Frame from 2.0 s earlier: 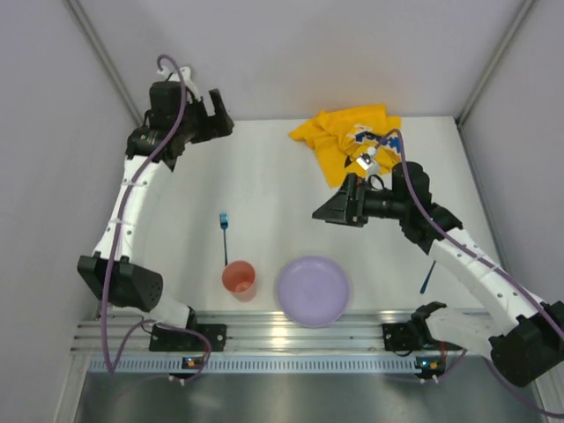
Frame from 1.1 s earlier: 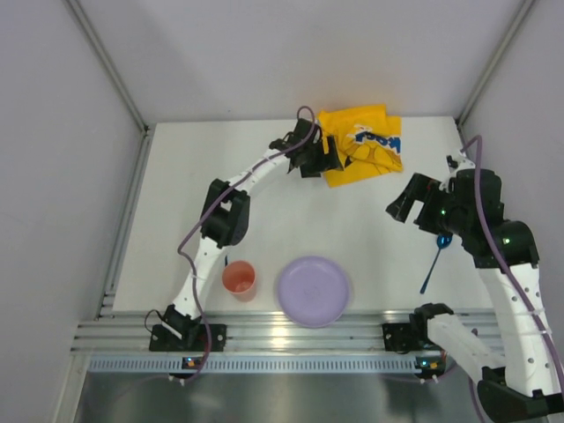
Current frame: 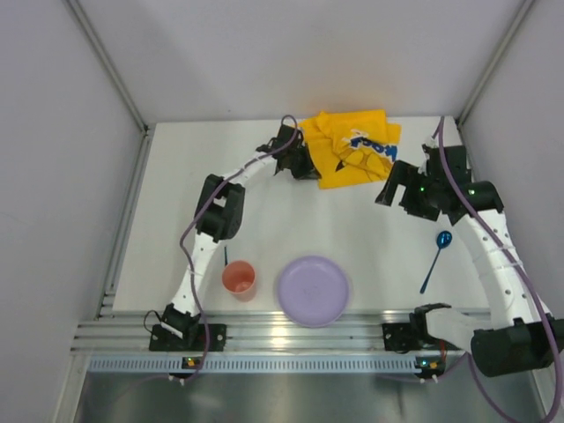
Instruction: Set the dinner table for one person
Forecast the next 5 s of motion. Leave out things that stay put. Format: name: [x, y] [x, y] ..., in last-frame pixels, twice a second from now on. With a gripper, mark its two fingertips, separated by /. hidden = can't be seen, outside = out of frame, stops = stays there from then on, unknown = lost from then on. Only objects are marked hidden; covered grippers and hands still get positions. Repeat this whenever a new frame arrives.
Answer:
yellow Pikachu placemat: [351, 148] [315, 169] [308, 180] [306, 183] [303, 184] [307, 174] [325, 170] [324, 185] [325, 203] stops
robot's left gripper: [319, 176]/[319, 176] [276, 189]/[276, 189] [267, 206]/[267, 206] [266, 209]/[266, 209] [266, 208]/[266, 208] [247, 182]/[247, 182] [247, 164]/[247, 164] [242, 198]/[242, 198] [229, 186]/[254, 174] [251, 180]/[273, 171] [255, 184]/[276, 176]
robot's right gripper: [378, 200]/[409, 210] [354, 187]/[379, 199] [355, 172]/[375, 184] [355, 169]/[366, 177] [349, 176]/[349, 176] [384, 150]/[384, 151] [398, 146]/[399, 146] [408, 197]/[409, 198] [412, 178]/[428, 191] [397, 196]/[397, 196] [383, 183]/[383, 183]

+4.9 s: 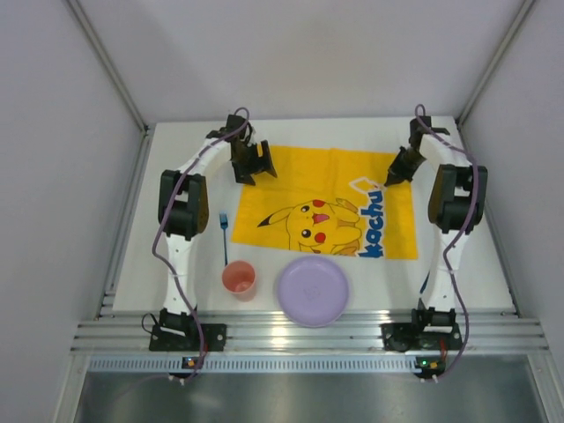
purple plate: [313, 291] [313, 291] [313, 291] [313, 291] [313, 291] [313, 291] [304, 272] [295, 207] [300, 198] [311, 198] [312, 197]
robot's left gripper: [255, 184]/[276, 176] [250, 186]/[270, 179] [233, 191]/[253, 183] [219, 168]/[244, 158] [226, 189]/[242, 171] [198, 185]/[219, 166] [193, 195]/[217, 180] [200, 196]/[225, 183] [202, 202]/[227, 189] [207, 205]/[232, 193] [204, 205]/[232, 194]
robot's right gripper: [385, 185]/[385, 185] [379, 178]/[379, 178] [376, 177]/[377, 177] [363, 166]/[388, 178] [349, 249]/[376, 255] [335, 272]/[354, 272] [335, 268]/[335, 268] [323, 197]/[324, 197] [332, 199]/[332, 199] [335, 199]/[358, 201] [299, 203]/[328, 199]

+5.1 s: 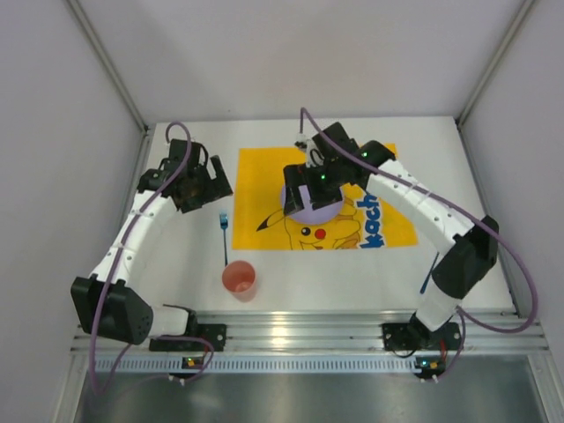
pink cup: [240, 280] [240, 280] [255, 276] [252, 228] [349, 152] [368, 155] stops
blue fork: [225, 243] [225, 243] [225, 243] [225, 243] [225, 243] [225, 243] [225, 243] [225, 243] [222, 243] [231, 229] [243, 203]
robot's left gripper: [202, 206]/[230, 193] [180, 213]/[207, 197] [177, 223]/[204, 207] [177, 223]/[204, 207] [181, 224]/[207, 208] [184, 224]/[209, 208] [189, 233]/[213, 218] [209, 245]/[228, 237] [217, 239]/[223, 237] [221, 236]/[221, 236] [230, 183]/[230, 183]
robot's right gripper: [286, 213]/[313, 208] [246, 271]/[269, 260] [265, 271]/[272, 266] [266, 221]/[267, 221] [377, 143]/[378, 143] [380, 163]/[385, 163] [368, 159]/[398, 164] [362, 193]/[396, 195] [366, 207]/[401, 208] stops

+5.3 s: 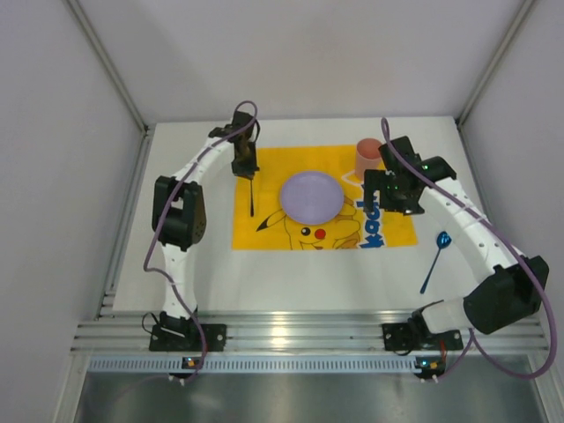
blue spoon: [435, 260] [435, 260] [435, 260] [435, 260] [435, 260] [435, 260] [430, 256] [431, 256] [431, 218] [375, 213] [361, 210]
robot's left gripper: [251, 178]/[251, 178] [243, 180]/[266, 177] [231, 161]/[260, 154] [227, 189]/[252, 179] [224, 205]/[248, 199] [225, 209]/[249, 204] [224, 213]/[248, 208] [228, 204]/[251, 200] [230, 201]/[253, 197] [230, 202]/[254, 198] [224, 199]/[248, 194]
robot's right gripper: [370, 211]/[404, 212] [371, 211]/[405, 213] [386, 191]/[423, 198] [419, 212]/[452, 230] [434, 239]/[464, 260] [428, 244]/[449, 262] [434, 251]/[437, 253] [440, 252]/[441, 252] [446, 208]/[447, 208] [376, 198]/[376, 198] [360, 201]/[360, 201]

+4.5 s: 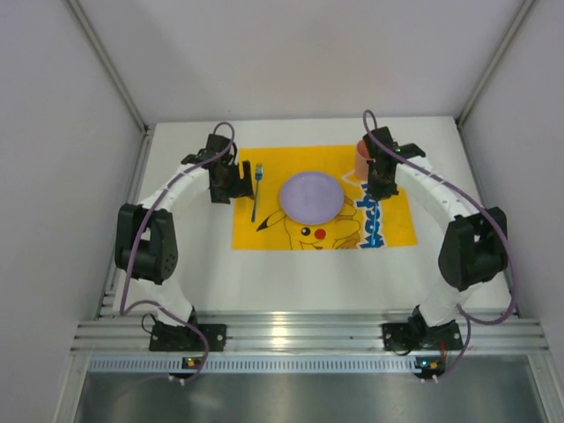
pink cup: [369, 159] [370, 158] [371, 158] [373, 159] [377, 159] [389, 161] [405, 167] [405, 168] [404, 168] [403, 168] [400, 165]
blue spoon: [376, 213] [361, 211] [355, 203] [351, 198] [350, 195] stops
robot's left gripper: [231, 202]/[254, 198] [224, 199]/[248, 194] [220, 202]/[244, 198] [219, 202]/[244, 197] [220, 202]/[245, 198] [220, 204]/[245, 200] [220, 205]/[245, 201] [220, 210]/[245, 205] [225, 198]/[250, 194] [230, 197]/[255, 193] [230, 196]/[255, 193]
robot's right gripper: [379, 198]/[379, 198] [360, 201]/[361, 201] [354, 194]/[354, 194] [351, 188]/[352, 188] [352, 182]/[353, 182] [342, 185]/[357, 184] [366, 151]/[382, 155] [441, 162]/[449, 174] [424, 156]/[428, 169] [422, 147]/[424, 158] [401, 152]/[401, 153]

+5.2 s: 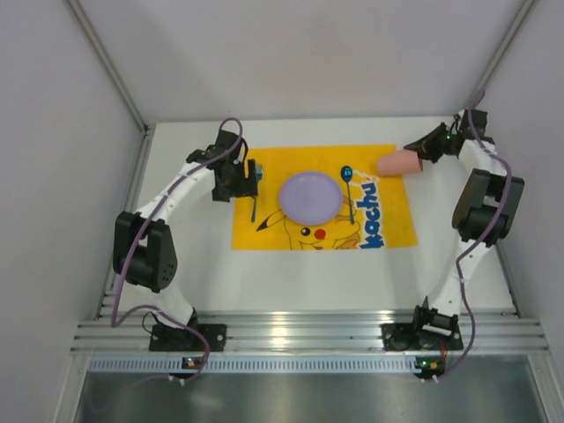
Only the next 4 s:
pink cup: [399, 163] [372, 142] [384, 154] [395, 164] stops
robot's left gripper: [230, 200]/[255, 197] [231, 200]/[256, 197] [230, 201]/[255, 199] [230, 201]/[254, 199] [231, 200]/[255, 199] [231, 196]/[258, 193] [216, 208]/[245, 203] [197, 216]/[227, 213] [195, 211]/[225, 209]
robot's right gripper: [404, 149]/[404, 149] [365, 129]/[366, 129] [385, 149]/[386, 149] [380, 155]/[392, 158] [377, 142]/[401, 149] [373, 149]/[407, 155] [377, 211]/[410, 216] [386, 206]/[420, 211] [389, 205]/[423, 211]

